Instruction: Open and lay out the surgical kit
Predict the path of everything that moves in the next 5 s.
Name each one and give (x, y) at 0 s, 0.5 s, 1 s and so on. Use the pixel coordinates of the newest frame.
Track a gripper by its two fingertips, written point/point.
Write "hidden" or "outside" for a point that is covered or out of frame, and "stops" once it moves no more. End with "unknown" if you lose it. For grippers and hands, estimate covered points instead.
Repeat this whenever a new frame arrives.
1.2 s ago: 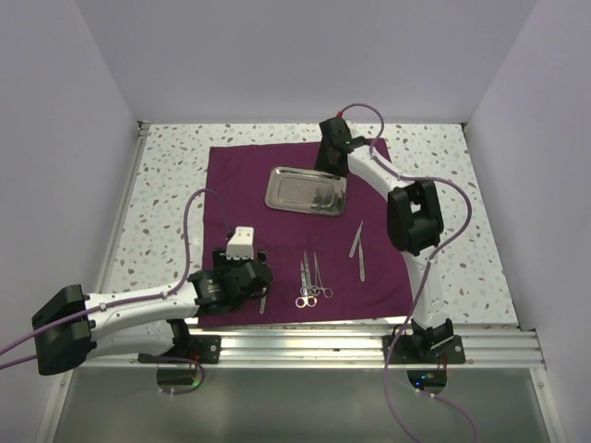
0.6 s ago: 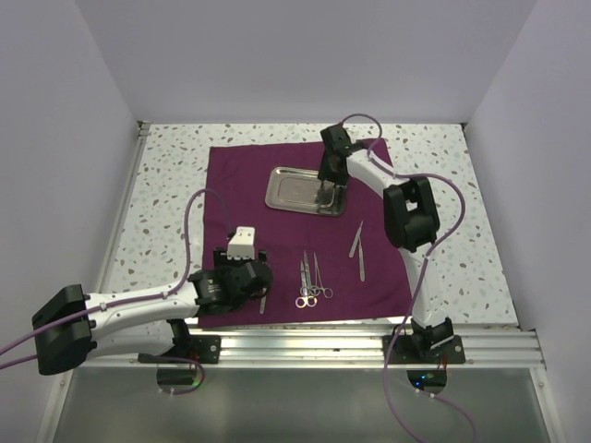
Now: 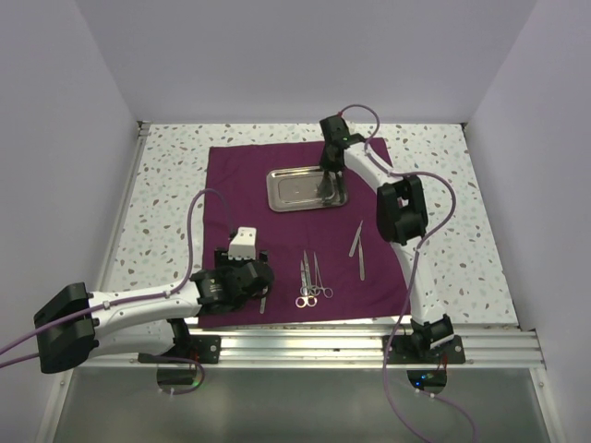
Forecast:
robot's right gripper: (326, 170)/(328, 171) (325, 169)/(325, 169) (329, 172)/(329, 172) (333, 164)/(333, 164) (342, 171)/(342, 171) (325, 185)/(346, 189) (312, 173)/(330, 175) (316, 186)/(333, 188) (319, 196)/(334, 198) (329, 199)/(331, 199) (329, 198)/(331, 198)

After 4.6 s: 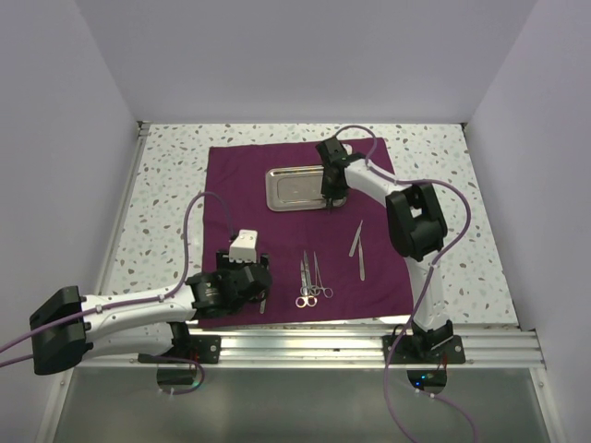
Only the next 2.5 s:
thin steel tweezers: (331, 197) (331, 197) (352, 203) (364, 260) stops
robot's left gripper: (237, 268)/(263, 270) (237, 268)/(263, 271) (236, 269)/(263, 272) (235, 270)/(261, 274) (236, 262)/(263, 265) (233, 255)/(261, 256)
robot's right gripper: (329, 199)/(331, 199) (330, 198)/(332, 198) (350, 209)/(353, 209) (347, 254)/(373, 257) (361, 231)/(392, 235) (368, 234)/(395, 234)

